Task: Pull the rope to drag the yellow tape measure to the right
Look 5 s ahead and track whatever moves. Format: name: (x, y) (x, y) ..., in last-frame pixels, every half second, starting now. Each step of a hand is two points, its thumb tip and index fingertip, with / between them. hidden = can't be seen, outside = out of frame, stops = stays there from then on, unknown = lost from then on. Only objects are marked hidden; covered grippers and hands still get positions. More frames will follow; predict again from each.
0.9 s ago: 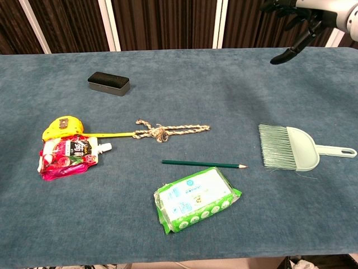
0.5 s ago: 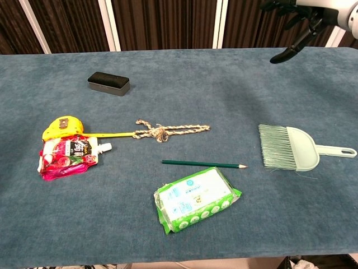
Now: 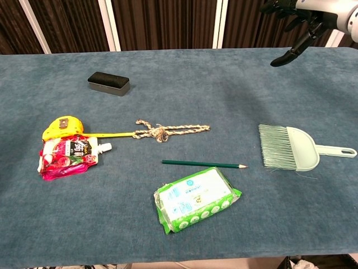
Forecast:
yellow tape measure: (64, 128) (64, 128) (64, 128) (64, 128) (64, 128) (64, 128) (64, 128) (64, 128) (66, 128) (99, 124) (176, 117)
knotted beige rope: (169, 131) (169, 131) (169, 131) (169, 131) (169, 131) (169, 131) (169, 131) (169, 131) (172, 128) (200, 109) (271, 80)
red jelly pouch with white spout: (70, 156) (70, 156) (70, 156) (70, 156) (70, 156) (70, 156) (70, 156) (70, 156) (71, 156) (82, 159) (82, 159)
black and silver robot hand: (272, 64)/(261, 10) (271, 75)/(258, 22) (240, 106)/(228, 70) (214, 128)/(205, 108) (208, 131)/(202, 118) (207, 133)/(202, 123) (206, 132)/(204, 126) (206, 132)/(205, 127) (210, 127)/(209, 121) (239, 102)/(237, 96) (295, 69)/(294, 63)

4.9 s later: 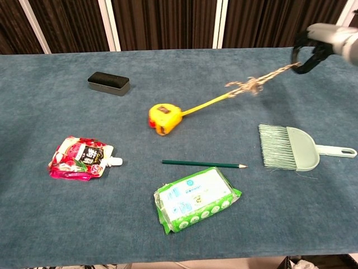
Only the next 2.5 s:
yellow tape measure: (165, 118) (250, 108) (299, 105) stops
knotted beige rope: (260, 82) (344, 69) hidden (351, 66) (318, 95) (318, 95)
black and silver robot hand: (295, 69)/(294, 63) outside outside outside (321, 62)/(311, 14) outside

